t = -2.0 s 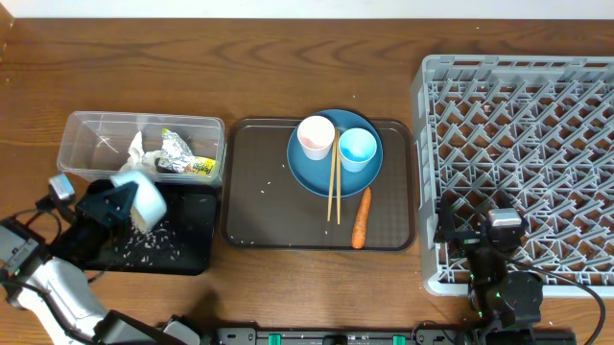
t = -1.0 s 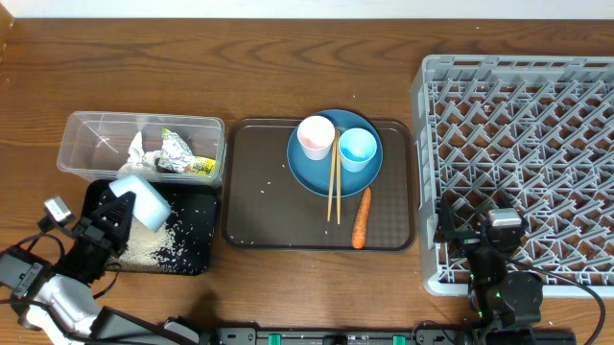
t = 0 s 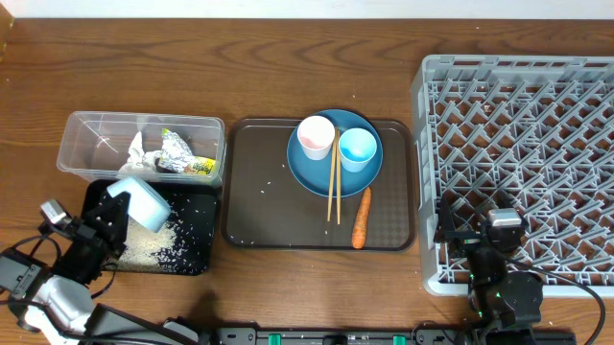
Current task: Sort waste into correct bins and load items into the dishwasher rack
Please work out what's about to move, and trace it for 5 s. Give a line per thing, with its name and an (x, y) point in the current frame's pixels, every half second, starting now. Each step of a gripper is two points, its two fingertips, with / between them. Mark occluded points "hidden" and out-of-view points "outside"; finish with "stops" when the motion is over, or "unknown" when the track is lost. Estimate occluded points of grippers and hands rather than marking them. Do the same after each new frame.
light blue bowl: (140, 203) (139, 203) (144, 198) (198, 198) hidden hidden hidden (267, 214) stops
robot's left gripper: (125, 195)/(125, 194) (125, 195)/(124, 194) (132, 189)/(132, 189) (206, 179)/(207, 178) (266, 201)/(266, 201) (295, 217)/(296, 217) (289, 211)/(303, 212) (294, 177)/(312, 179) (301, 191)/(320, 195) (355, 226)/(374, 233) (364, 234)/(380, 240)

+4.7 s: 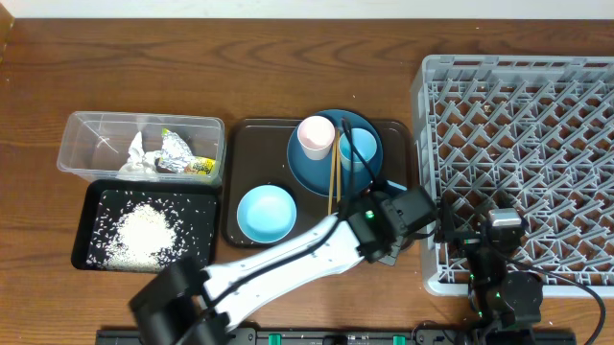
orange carrot: hidden hidden (362, 218) (362, 218) (362, 218) hidden hidden (362, 218) hidden hidden (219, 176)
robot's left gripper: (367, 235)/(385, 243) (366, 232)/(382, 239) (359, 222)/(375, 229) (358, 221)/(373, 227) (358, 220)/(374, 226) (367, 214)/(384, 220) (367, 215)/(383, 221) (363, 221)/(379, 227) (365, 224)/(374, 227) (370, 212)/(379, 215) (290, 157)/(301, 156)

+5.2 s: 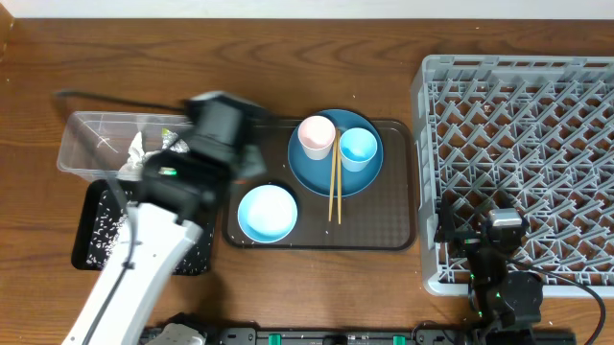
orange carrot: (219, 176) (126, 189) (147, 206) (153, 210) (159, 213) (173, 202) hidden (173, 201) stops
robot's left gripper: (215, 155)/(225, 150) (127, 187)/(133, 177) (149, 209)/(152, 200) (158, 214)/(160, 205) (159, 220)/(163, 204) (157, 209)/(165, 191) (204, 207)/(217, 196) (227, 228)/(246, 221) (230, 229)/(248, 222) (236, 231)/(253, 224) (242, 229)/(249, 226)

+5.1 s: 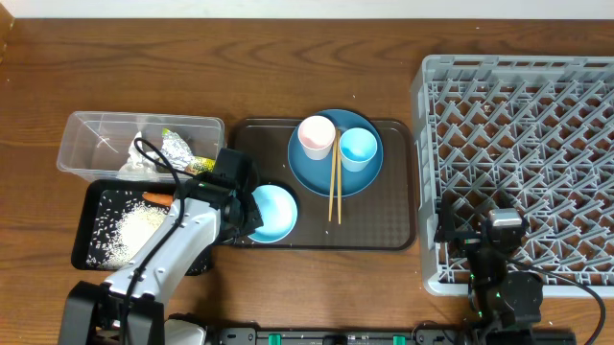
light blue bowl: (267, 214) (271, 215) (272, 206) stops
robot's left gripper: (244, 228)/(247, 227) (247, 225)/(248, 225) (245, 213)/(246, 213) stops
robot's right gripper: (442, 197)/(496, 193) (442, 197)/(496, 193) (442, 197)/(496, 193) (442, 197)/(496, 193) (435, 198)/(482, 194) (456, 202)/(508, 202) (442, 155)/(489, 161) (396, 181)/(418, 179) (318, 187)/(332, 183) (296, 199)/(304, 196) (302, 193)/(302, 193)

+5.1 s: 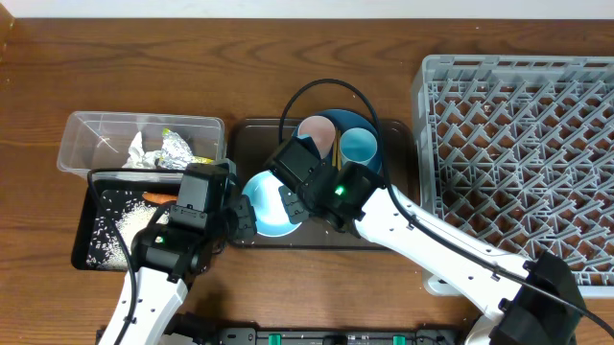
light blue bowl: (273, 203) (283, 194) (302, 175) (367, 132) (481, 94) (574, 67) (566, 71) (532, 82) (518, 95) (506, 110) hidden
robot's left gripper: (246, 210)/(250, 209) (237, 210)/(259, 206) (234, 208)/(269, 202) (231, 209)/(272, 202) stops
robot's right gripper: (302, 193)/(302, 193) (314, 181)/(314, 181) (328, 166)/(328, 166) (395, 120)/(395, 120) (502, 91)/(502, 91) (609, 62)/(609, 62) (578, 71)/(578, 71) (544, 76)/(546, 76) (532, 94)/(540, 89) (484, 112)/(498, 100) (459, 105)/(485, 91)

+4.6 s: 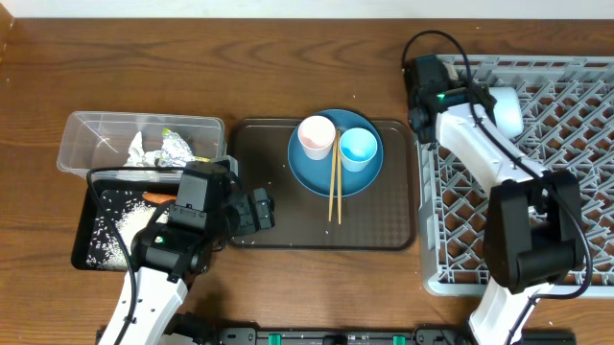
light blue bowl: (504, 113) hidden (497, 119) (490, 120) (488, 122) hidden hidden hidden (490, 122) stops
robot's right gripper: (477, 113)/(492, 100) (472, 96)/(498, 87) (549, 102)/(549, 102) (513, 122)/(513, 122) (494, 118)/(494, 118) (500, 97)/(500, 97) (395, 128)/(402, 126) (369, 140)/(378, 138) (351, 149)/(370, 144) (370, 141)/(409, 137) (373, 149)/(421, 143)

